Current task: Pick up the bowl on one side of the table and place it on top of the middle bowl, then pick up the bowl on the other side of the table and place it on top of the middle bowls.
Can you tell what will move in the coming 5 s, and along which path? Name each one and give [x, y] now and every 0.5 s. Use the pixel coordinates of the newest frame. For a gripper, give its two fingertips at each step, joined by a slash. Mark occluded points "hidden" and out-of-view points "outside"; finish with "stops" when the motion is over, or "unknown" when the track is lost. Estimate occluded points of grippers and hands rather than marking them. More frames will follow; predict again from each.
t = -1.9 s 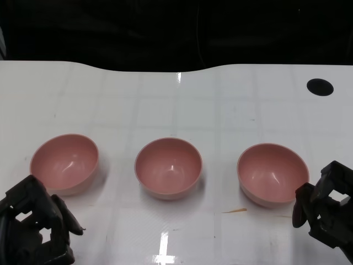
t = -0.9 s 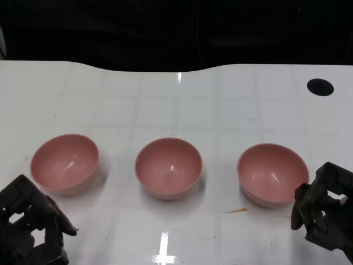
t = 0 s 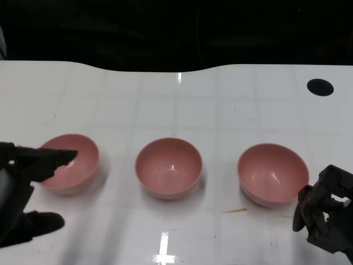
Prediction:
pink bowl: [65, 165] [65, 165] [65, 165] [65, 165] [65, 165] [65, 165] [65, 165] [65, 165] [65, 164] [65, 161] [71, 153]
left gripper: [64, 221]/[77, 153] [65, 204]/[85, 141] [84, 222]/[101, 165] [79, 214]/[92, 163] [72, 195]/[82, 145] [73, 196]/[81, 149] [86, 205]/[91, 161] [83, 200]/[85, 158] [83, 203]/[87, 166] [82, 195]/[84, 168] [86, 185]/[86, 163]
right gripper: [301, 193]/[296, 230] [300, 194]/[295, 232] [298, 195]/[293, 233] [298, 195]/[292, 233] [298, 196]/[292, 234] [298, 197]/[292, 236] [299, 197]/[293, 236] [298, 198]/[293, 237] [297, 199]/[292, 238] stops

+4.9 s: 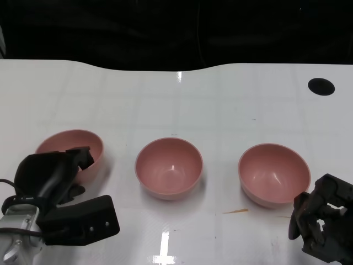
pink bowl: [68, 159] [79, 130] [99, 97] [157, 118] [170, 140] [176, 152] [173, 153] [168, 157] [173, 164] [177, 168] [175, 169]
left gripper: [85, 189]/[85, 168] [91, 166]/[89, 142] [103, 140]/[103, 113] [150, 163]/[158, 136] [158, 181]/[169, 157] [162, 191]/[175, 170] [162, 194]/[173, 172] [157, 197]/[167, 176] [159, 199]/[176, 180] [162, 201]/[189, 180] [162, 203]/[194, 175]
right gripper: [296, 199]/[292, 239] [296, 202]/[291, 241] [296, 203]/[291, 243] [295, 202]/[290, 241] [292, 203]/[287, 243] [290, 203]/[285, 244] [291, 203]/[286, 244] [292, 204]/[287, 245] stops

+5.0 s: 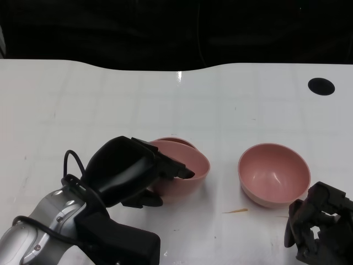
pink bowl: [175, 169] [174, 169] [173, 169] [170, 169] [166, 168] [167, 167] [167, 171] [160, 167] [160, 167] [160, 165] [159, 163]
pink bowl: [169, 168] [169, 168] [169, 168] [168, 169] [167, 170] [167, 169] [167, 168] [161, 167] stops
left gripper: [162, 203]/[194, 175] [162, 202]/[193, 174] [162, 203]/[192, 173] [160, 203]/[189, 175] [156, 202]/[183, 181] [157, 201]/[183, 181] [165, 205]/[188, 174] [174, 214]/[191, 156] [175, 215]/[190, 156] [173, 219]/[188, 161] [174, 219]/[189, 161]

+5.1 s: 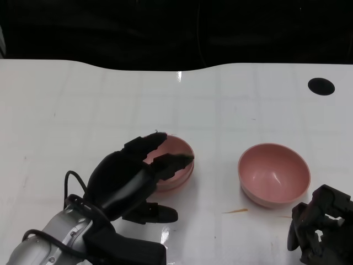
pink bowl: [274, 176] [274, 176] [274, 176] [274, 176] [274, 176] [274, 176] [274, 176] [274, 176] [274, 176] [274, 176] [273, 167]
left gripper: [178, 216]/[194, 158] [141, 191]/[154, 162] [88, 179]/[107, 187] [55, 198]/[81, 226] [53, 207]/[79, 242] [54, 207]/[80, 246] stops
right gripper: [294, 209]/[291, 250] [294, 207]/[291, 248] [297, 206]/[293, 247] [301, 205]/[299, 246] [306, 203]/[297, 231] [282, 221]/[266, 199] [263, 229]/[244, 166] [264, 223]/[244, 165] [269, 226]/[249, 172] [266, 224]/[248, 177] [260, 208]/[248, 177]

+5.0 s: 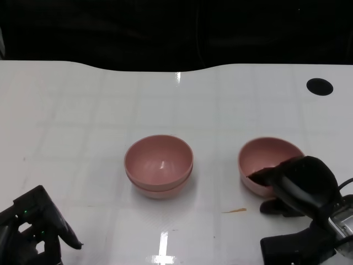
pink bowl: [273, 167] [269, 141] [251, 112] [200, 111] [155, 137] [147, 152] [141, 156] [143, 150] [152, 150] [160, 150] [160, 151]
right gripper: [260, 208]/[248, 177] [258, 179]/[255, 153] [244, 153]/[245, 126] [205, 153]/[199, 121] [175, 179]/[155, 155] [171, 188]/[144, 165] [169, 188]/[138, 166] [171, 181]/[142, 160] [177, 182]/[150, 162] [183, 184]/[157, 163] [183, 185]/[157, 166]

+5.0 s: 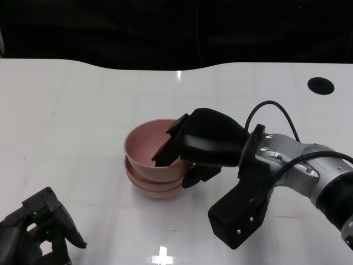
pink bowl: [160, 151] [161, 151] [159, 151] [159, 153] [158, 155] [156, 157] stops
right gripper: [183, 185]/[157, 166] [183, 187]/[157, 167] [182, 185]/[156, 166] [182, 186]/[156, 167] [181, 187]/[155, 168] [181, 186]/[154, 167] [175, 184]/[137, 143] [175, 179]/[135, 134] [176, 185]/[138, 141] [178, 196]/[138, 154] [176, 192]/[137, 149]

